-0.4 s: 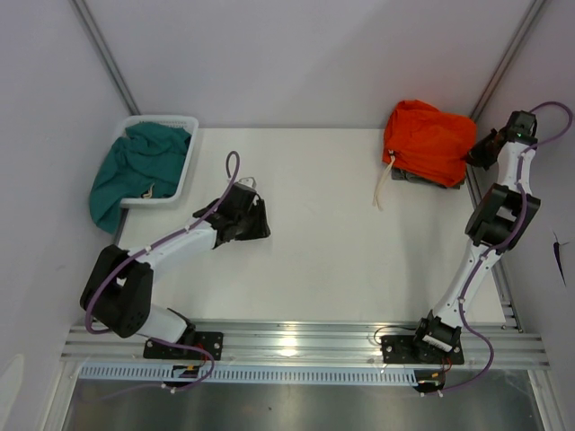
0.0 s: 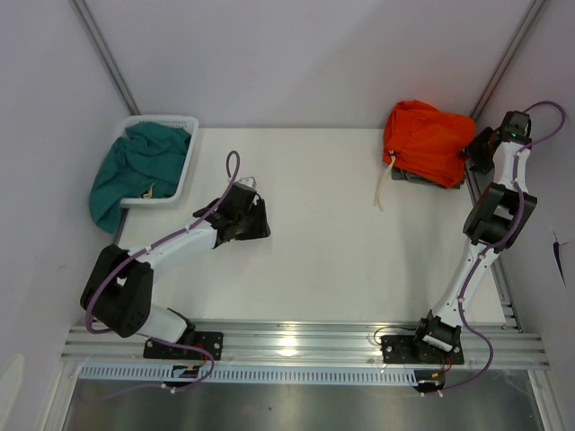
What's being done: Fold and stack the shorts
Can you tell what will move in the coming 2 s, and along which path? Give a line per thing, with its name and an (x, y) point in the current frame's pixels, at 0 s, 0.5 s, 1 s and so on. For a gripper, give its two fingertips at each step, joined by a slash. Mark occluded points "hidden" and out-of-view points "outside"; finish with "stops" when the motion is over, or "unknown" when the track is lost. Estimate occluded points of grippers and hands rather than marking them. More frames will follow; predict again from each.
robot's left gripper: (254, 233)/(269, 232) (251, 229)/(268, 227) (236, 227)/(264, 224) (226, 244)/(252, 243) (220, 237)/(247, 237)
robot's right gripper: (462, 157)/(472, 169) (477, 130)/(500, 150) (374, 177)/(402, 184) (351, 231)/(378, 230) (350, 230)/(377, 228)

